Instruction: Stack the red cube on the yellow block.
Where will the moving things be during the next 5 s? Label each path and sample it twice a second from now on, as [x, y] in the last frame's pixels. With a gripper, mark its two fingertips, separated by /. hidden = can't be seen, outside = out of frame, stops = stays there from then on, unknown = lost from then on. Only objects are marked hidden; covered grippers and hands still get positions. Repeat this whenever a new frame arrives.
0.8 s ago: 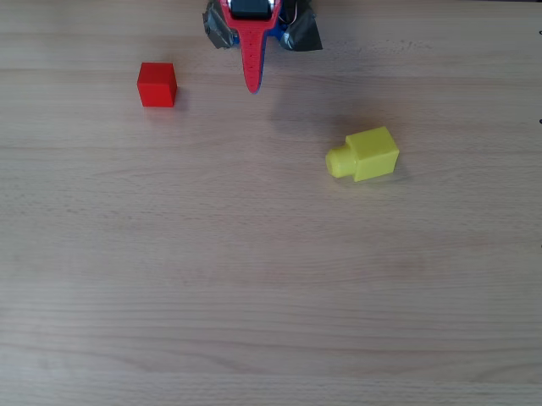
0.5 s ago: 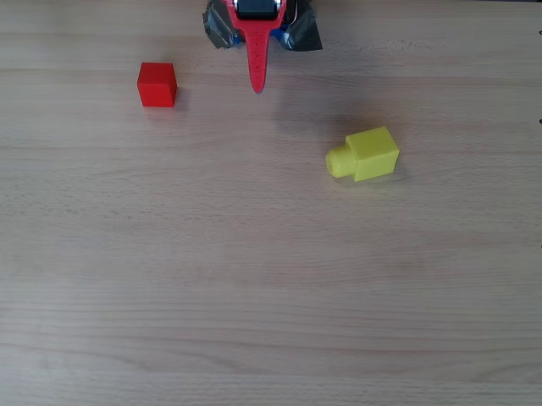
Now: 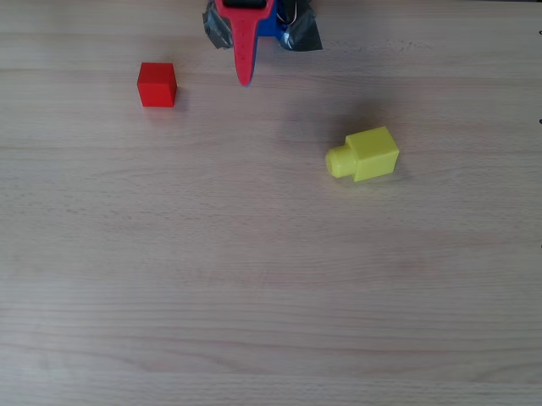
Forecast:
red cube: [158, 85] [158, 85] [158, 85] [158, 85] [158, 85] [158, 85] [158, 85] [158, 84] [158, 80] [176, 83] [241, 91]
red and blue gripper: [245, 84]/[246, 85] [197, 66]/[200, 65] [159, 46]/[163, 42] [147, 54]/[158, 26] [141, 79]/[154, 33] [146, 84]/[157, 37] [150, 85]/[160, 38] [154, 94]/[162, 51] [158, 97]/[165, 63] [177, 101]/[183, 71] [244, 109]/[242, 80]

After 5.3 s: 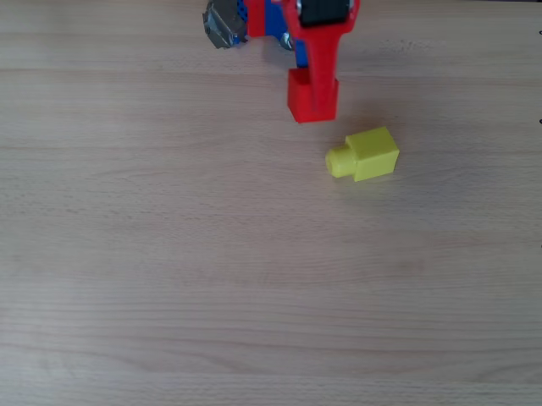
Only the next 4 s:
red cube: [313, 95] [334, 103] [355, 112] [376, 120] [378, 129] stops
red and blue gripper: [320, 112]/[306, 82] [344, 121]/[327, 90] [367, 130]/[348, 98] [390, 139]/[369, 107] [393, 149]/[369, 113] [378, 143]/[352, 107] [336, 122]/[318, 97] [290, 98]/[281, 87] [252, 79]/[252, 79]

